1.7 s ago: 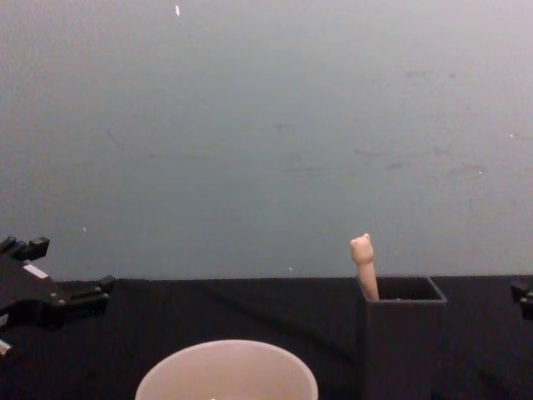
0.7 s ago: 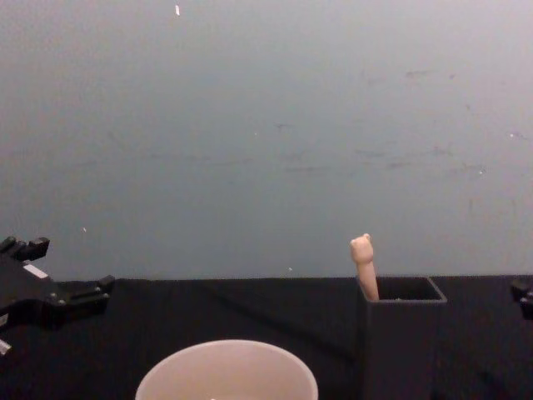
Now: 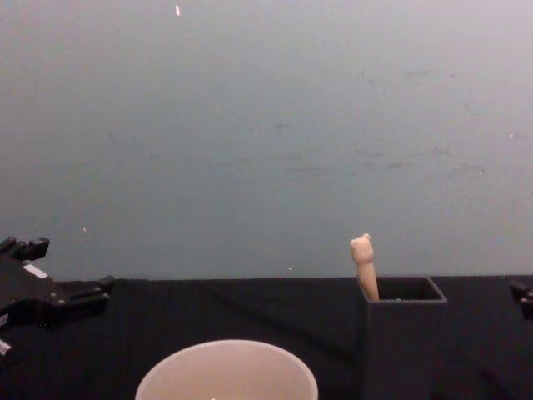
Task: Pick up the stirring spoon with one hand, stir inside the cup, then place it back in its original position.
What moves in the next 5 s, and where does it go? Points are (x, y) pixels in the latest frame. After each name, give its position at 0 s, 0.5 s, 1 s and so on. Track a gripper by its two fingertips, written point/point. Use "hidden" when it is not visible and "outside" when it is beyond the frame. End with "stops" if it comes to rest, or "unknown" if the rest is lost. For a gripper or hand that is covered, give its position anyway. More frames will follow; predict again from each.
robot's right gripper: (521, 289)/outside (518, 280)/outside (475, 240)/outside (425, 246)/(474, 216) (387, 271)/(431, 239) (361, 280)/(405, 252) (341, 278)/(386, 252) (338, 276)/(384, 251) (339, 277)/(384, 251) (339, 279)/(384, 251) (342, 277)/(379, 253)

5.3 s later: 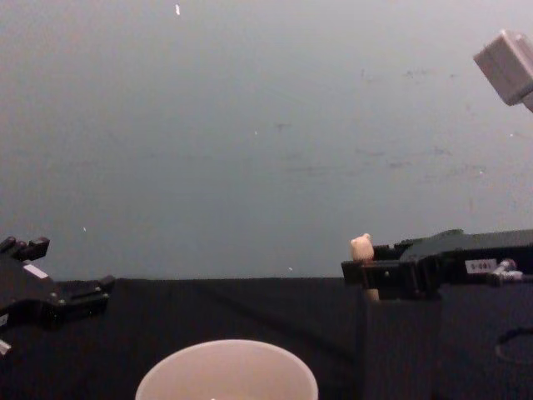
spoon with pink bear handle: (380, 325) (376, 319) (377, 290) (386, 222) (391, 164) (333, 157) (294, 217) (254, 277) (243, 319) (235, 345) (239, 353)
robot's right gripper: (347, 272)/(373, 256) (359, 266)/(368, 261) (361, 249)/(369, 244) (380, 166)/(389, 163) (390, 106)/(400, 103) (337, 93)/(347, 90) (284, 137)/(295, 133) (256, 206)/(267, 199) (240, 264)/(252, 254) (229, 287)/(241, 276) (228, 304)/(240, 293)

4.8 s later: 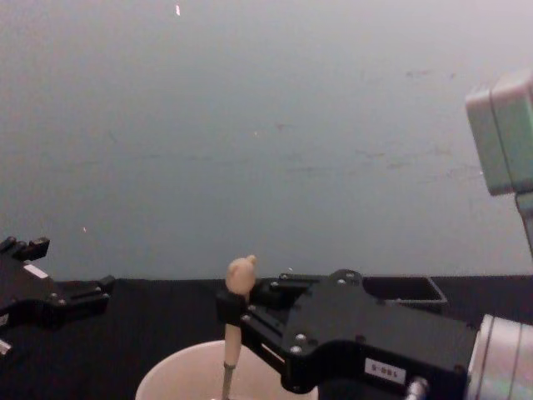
spoon with pink bear handle: (232, 354) (250, 352) (268, 350) (263, 378) (235, 386) (227, 371) (245, 358) (266, 361) (257, 381) (222, 373) (227, 350)
robot's right gripper: (227, 299)/(239, 288) (237, 302)/(248, 290) (264, 296)/(275, 284) (263, 322)/(274, 309) (231, 330)/(243, 316) (214, 312)/(227, 300) (238, 305)/(250, 294) (267, 305)/(279, 294) (254, 324)/(266, 311) (218, 317)/(231, 305) (220, 297)/(233, 286)

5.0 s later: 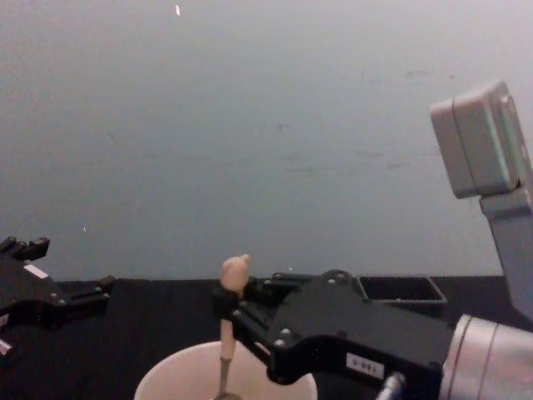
spoon with pink bear handle: (227, 350) (250, 348) (263, 347) (238, 352) (228, 348) (243, 332) (257, 315) (279, 225) (341, 167) (385, 177) (415, 209)
robot's right gripper: (220, 297)/(233, 286) (255, 285)/(267, 275) (263, 295)/(275, 285) (235, 308)/(248, 297) (218, 292)/(231, 283) (244, 275)/(256, 267) (254, 263)/(266, 255) (278, 166)/(290, 160) (345, 101)/(358, 96) (411, 118)/(423, 113) (421, 147)/(433, 142)

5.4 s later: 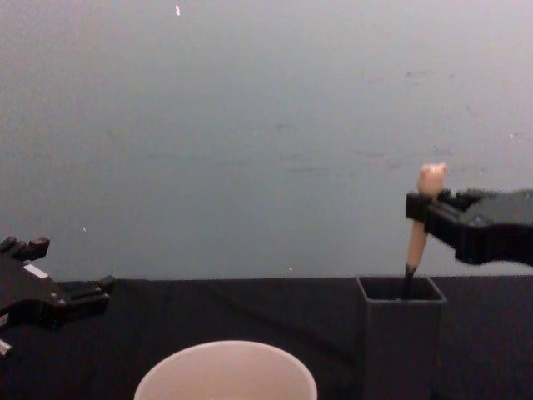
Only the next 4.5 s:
spoon with pink bear handle: (413, 259) (410, 303) (409, 319) (408, 321) (381, 324) stops
robot's right gripper: (415, 201)/(427, 196) (408, 247)/(420, 242) (406, 263)/(417, 258) (405, 265)/(417, 260) (389, 267)/(426, 252) (377, 273)/(439, 247) (384, 227)/(447, 206) (464, 197)/outside (467, 280)/(531, 261) (467, 285)/(531, 266)

